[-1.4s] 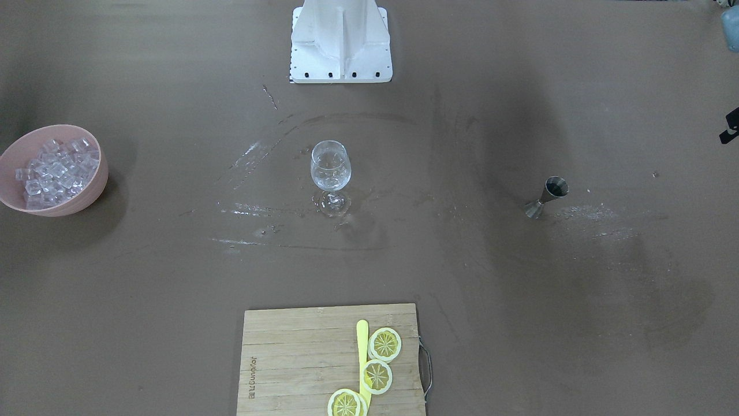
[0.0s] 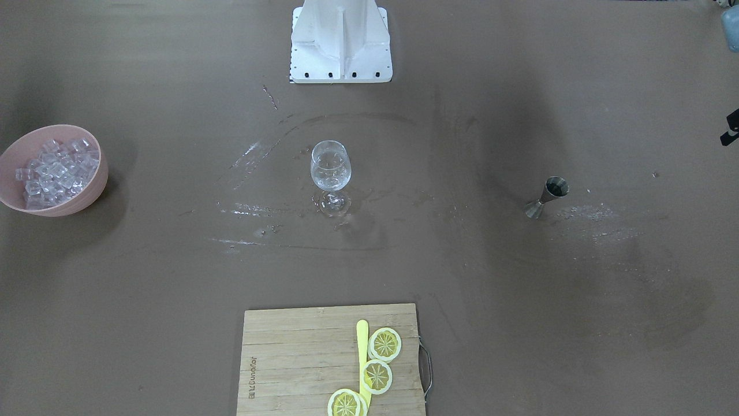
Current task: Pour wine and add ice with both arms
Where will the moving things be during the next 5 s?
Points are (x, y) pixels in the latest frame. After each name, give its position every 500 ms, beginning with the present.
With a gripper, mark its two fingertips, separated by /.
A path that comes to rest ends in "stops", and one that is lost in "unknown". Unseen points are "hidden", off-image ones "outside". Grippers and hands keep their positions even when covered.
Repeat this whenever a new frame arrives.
robot's left gripper: outside/(725, 142) outside/(729, 153) outside/(737, 168) outside outside/(729, 183) (716, 196)/(667, 176) (649, 184)/(602, 169) (622, 176)/(575, 166) (592, 172)/(547, 166) (575, 183)/(533, 178) (571, 191)/(530, 187)

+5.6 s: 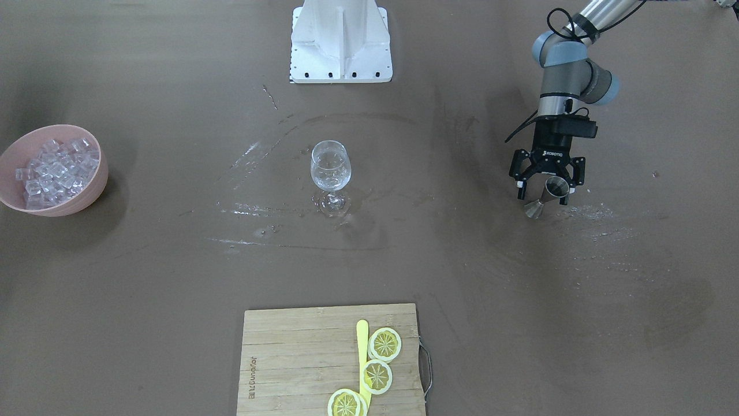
steel double-cone jigger: (546, 198) (546, 198) (546, 198) (545, 196) (543, 194) (521, 186) (485, 174) (455, 164) (426, 155) (413, 156) (399, 157)
robot's left gripper: (562, 206)/(522, 201) (560, 208)/(521, 203) (554, 211)/(526, 207) (546, 212)/(535, 211) (544, 211)/(535, 209) (529, 206)/(519, 204) (483, 193)/(474, 189) (443, 178)/(435, 172) (420, 174)/(414, 167) (408, 178)/(403, 170) (395, 177)/(390, 169)

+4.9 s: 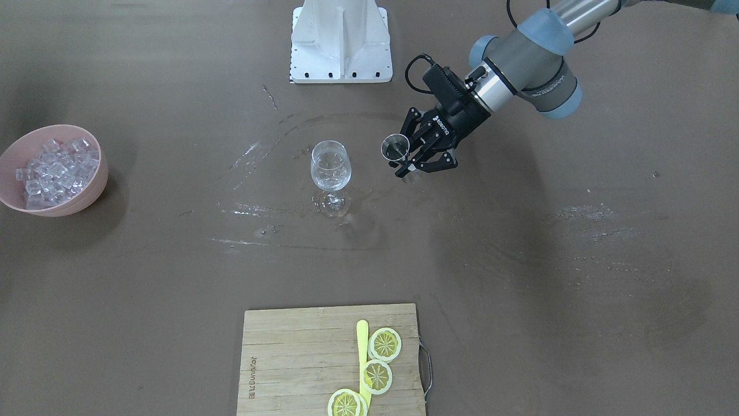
steel double-cone jigger: (401, 157) (391, 157) (382, 156) (376, 154) (372, 149) (366, 145) (360, 140) (362, 141) (363, 143) stops
robot's left gripper: (397, 176)/(391, 168) (383, 175)/(378, 166) (379, 174)/(374, 166) (376, 174)/(372, 167) (372, 165)/(368, 158) stops

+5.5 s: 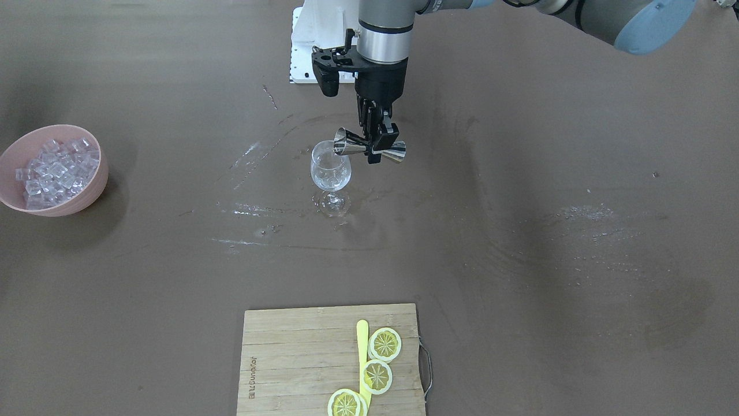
steel double-cone jigger: (368, 146) (372, 146) (374, 146) (373, 143) (371, 138) (369, 133) (365, 128) (363, 126) (372, 134) (381, 141) (396, 150)
robot's left gripper: (373, 164)/(370, 157) (378, 166)/(375, 159) (381, 164)/(378, 158) (378, 160)/(375, 154) (375, 152)/(373, 146) (376, 150)/(374, 145) (373, 143)/(372, 138) (368, 142)/(367, 137) (368, 138)/(366, 133) (371, 149)/(369, 144) (401, 171)/(395, 164)

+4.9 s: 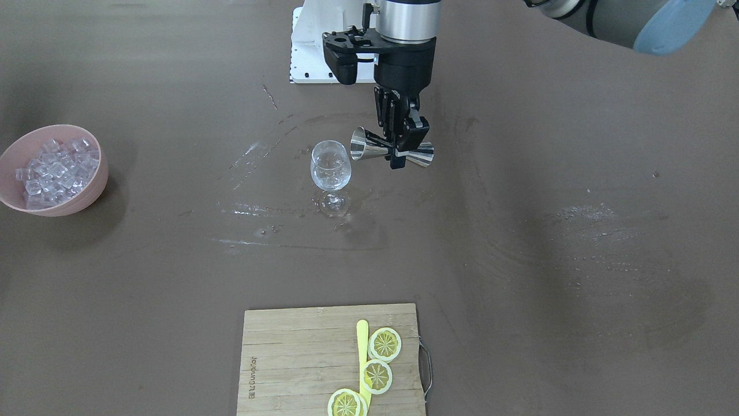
steel double-cone jigger: (389, 148) (435, 162) (481, 177) (518, 189) (530, 196) (541, 203) (554, 200) (566, 194) (576, 192) (584, 198) (586, 201)
robot's left gripper: (396, 168)/(391, 161) (434, 189)/(425, 182) (476, 203)/(465, 197) (514, 201)/(504, 195) (543, 220)/(533, 215) (545, 225)/(535, 221) (529, 215)/(520, 212) (556, 210)/(547, 207) (576, 209)/(566, 206) (590, 216)/(579, 214) (581, 218)/(571, 216)

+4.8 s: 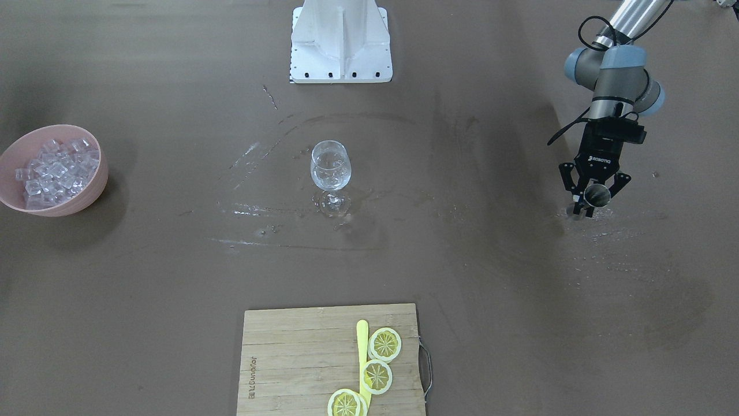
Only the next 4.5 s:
steel double-cone jigger: (589, 201) (583, 201) (577, 201) (574, 203) (571, 204) stops
robot's left gripper: (587, 218)/(577, 215) (575, 218)/(565, 216) (573, 219)/(563, 216) (570, 219)/(561, 216) (570, 218)/(560, 215) (572, 218)/(557, 213) (575, 218)/(554, 211) (588, 216)/(547, 202) (589, 214)/(549, 198) (599, 217)/(558, 200)

